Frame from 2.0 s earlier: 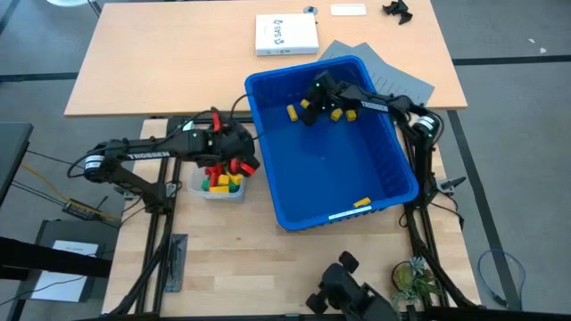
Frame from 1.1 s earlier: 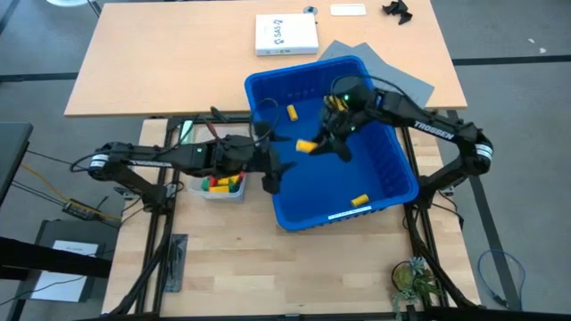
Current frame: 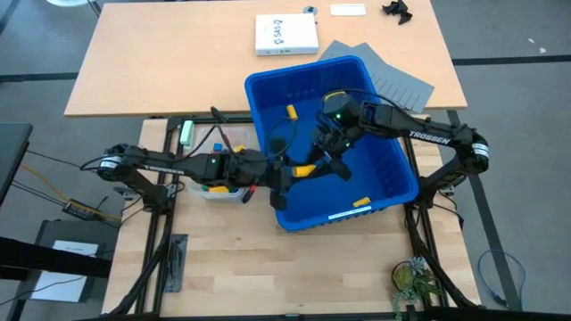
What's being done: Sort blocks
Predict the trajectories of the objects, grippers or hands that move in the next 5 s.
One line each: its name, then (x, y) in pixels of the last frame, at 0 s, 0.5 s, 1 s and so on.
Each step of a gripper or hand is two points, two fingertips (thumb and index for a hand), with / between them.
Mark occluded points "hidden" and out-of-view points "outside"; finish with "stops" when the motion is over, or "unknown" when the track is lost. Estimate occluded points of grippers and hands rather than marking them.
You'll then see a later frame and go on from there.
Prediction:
yellow cylinder block: (303, 170) (261, 154) (238, 148) (238, 148) (238, 148) hidden hidden hidden hidden hidden hidden
yellow cylinder block: (292, 112) (292, 112) (292, 112) (291, 112) (292, 111) hidden hidden (310, 152) (305, 159) (301, 166) (300, 167)
robot's left gripper: (307, 166)/(307, 176) (262, 150)/(266, 158) (217, 148)/(228, 156) (215, 145)/(231, 158) (220, 145)/(236, 157) (226, 145)/(242, 157) (230, 146)/(245, 158) (232, 147)/(247, 159) stops
robot's right gripper: (308, 177)/(303, 168) (304, 127)/(310, 112) (291, 111)/(300, 100) (288, 116)/(298, 108) (291, 121)/(297, 116) (295, 116)/(295, 115) (307, 110)/(309, 108) (317, 167)/(315, 157) (310, 165)/(308, 161) (308, 163)/(305, 151) (302, 171)/(296, 159)

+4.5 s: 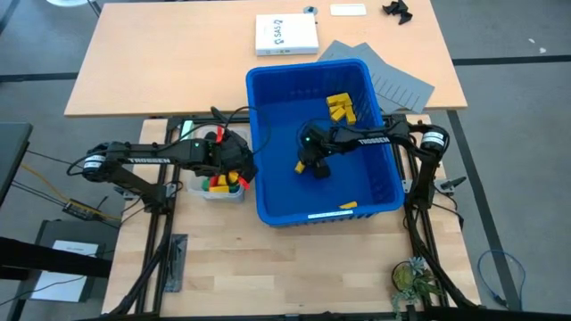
yellow cylinder block: (301, 166) (300, 167) (302, 168) (302, 161) (303, 144) (300, 142) (293, 150) (292, 155) (291, 154) (250, 145) (229, 152)
robot's left gripper: (233, 147)/(248, 159) (235, 146)/(250, 158) (238, 145)/(253, 158) (239, 145)/(253, 158) (255, 140)/(267, 156) (261, 138)/(275, 153) (274, 140)/(286, 152) (284, 148)/(296, 159) (288, 150)/(293, 156) (251, 140)/(257, 145) (222, 151)/(229, 155)
robot's right gripper: (308, 163)/(305, 151) (302, 171)/(296, 159) (307, 171)/(303, 163) (307, 163)/(306, 156) (307, 149)/(307, 142) (302, 147)/(302, 139) (295, 153)/(296, 144) (294, 159)/(295, 151) (293, 162)/(295, 147) (294, 161)/(296, 143) (294, 156)/(297, 139)

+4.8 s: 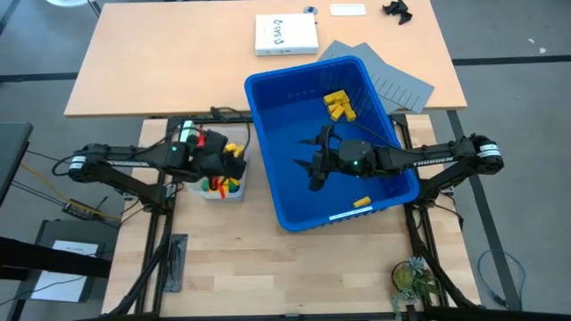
robot's left gripper: (226, 146)/(233, 150) (218, 157)/(226, 161) (213, 155)/(229, 162) (229, 149)/(244, 158) (231, 147)/(246, 157) (231, 147)/(246, 156) (232, 147)/(247, 156) (233, 146)/(248, 156) stops
robot's right gripper: (294, 158)/(297, 141) (294, 153)/(298, 137) (295, 144)/(302, 127) (305, 119)/(314, 102) (307, 113)/(315, 96) (317, 110)/(322, 95) (330, 113)/(336, 99) (333, 110)/(340, 96) (331, 116)/(336, 101) (330, 115)/(335, 101) (335, 109)/(338, 93)

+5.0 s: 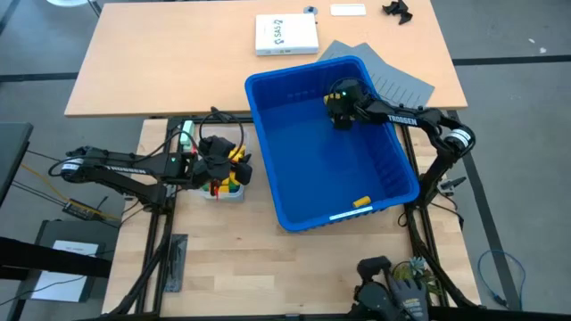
yellow rectangular block: hidden hidden hidden hidden (319, 119) (319, 119) (318, 119) (318, 120) (318, 120) (311, 126) (302, 134)
gloved human hand: (377, 292)/(386, 270) (370, 295)/(372, 272) (371, 300)/(375, 278) (372, 305)/(378, 284) (373, 308)/(380, 287) (373, 310)/(380, 290) (373, 311)/(379, 292) outside outside outside outside
robot's left gripper: (237, 145)/(251, 155) (238, 145)/(252, 154) (239, 145)/(254, 154) (240, 144)/(254, 153) (240, 145)/(255, 154) (240, 145)/(254, 155) (240, 144)/(255, 154) (241, 144)/(256, 154) (242, 144)/(257, 154) (253, 139)/(266, 152) (258, 137)/(269, 147)
robot's right gripper: (335, 109)/(338, 93) (330, 121)/(329, 106) (317, 129)/(318, 113) (320, 123)/(325, 108) (320, 120)/(326, 105) (321, 123)/(326, 107) (321, 125)/(326, 110) (316, 126)/(323, 115) (316, 126)/(319, 121) (318, 114)/(320, 108) (302, 131)/(303, 122)

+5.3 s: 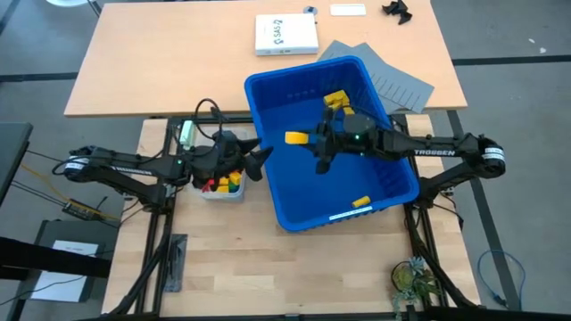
yellow rectangular block: (297, 138) (293, 148) (286, 157) (285, 155) (258, 152) (223, 152) hidden hidden hidden hidden hidden
yellow triangular block: (335, 107) (335, 107) (335, 107) (335, 107) (335, 107) hidden hidden hidden hidden (317, 114) (310, 124)
robot's left gripper: (262, 140)/(273, 148) (278, 144)/(287, 151) (284, 150)/(292, 157) (286, 152)/(291, 156) (265, 143)/(271, 147) (217, 154)/(226, 158) (217, 157)/(233, 165) (221, 152)/(238, 161) (226, 149)/(243, 159) (239, 144)/(255, 155) (273, 139)/(286, 149)
robot's right gripper: (297, 141)/(298, 132) (293, 152)/(293, 144) (286, 159)/(286, 150) (286, 160)/(285, 152) (295, 147)/(298, 126) (310, 119)/(316, 102) (329, 117)/(329, 101) (332, 118)/(331, 104) (335, 119)/(335, 113) (325, 112)/(325, 108) (304, 132)/(304, 127)

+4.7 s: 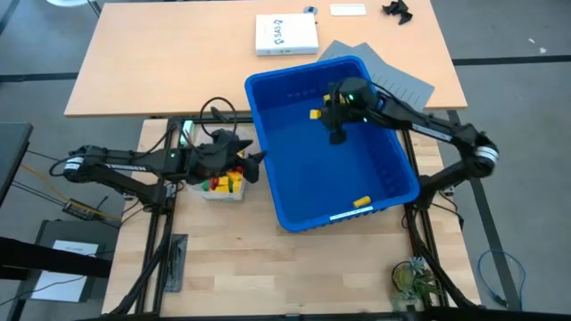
yellow triangular block: (317, 114) (305, 130) (294, 146) (288, 152) (287, 144) (246, 138) hidden hidden hidden hidden hidden
yellow cylinder block: (343, 102) (343, 102) (343, 102) (343, 102) (343, 102) hidden hidden hidden hidden hidden (333, 126)
gloved human hand: outside outside outside outside outside outside outside outside (374, 277)/(381, 251) (378, 277)/(384, 253) (380, 290)/(386, 269)
robot's left gripper: (252, 142)/(266, 153) (285, 140)/(297, 150) (286, 144)/(300, 154) (289, 142)/(299, 149) (287, 141)/(293, 146) (246, 135)/(253, 140) (214, 143)/(224, 147) (211, 143)/(231, 152) (214, 140)/(233, 149) (219, 138)/(238, 148) (221, 139)/(240, 149)
robot's right gripper: (316, 115)/(316, 111) (297, 140)/(297, 135) (291, 149)/(290, 144) (288, 156)/(287, 152) (293, 155)/(293, 139) (308, 132)/(311, 115) (312, 121)/(315, 107) (328, 112)/(329, 97) (337, 106)/(336, 94) (342, 107)/(340, 99) (338, 107)/(338, 107)

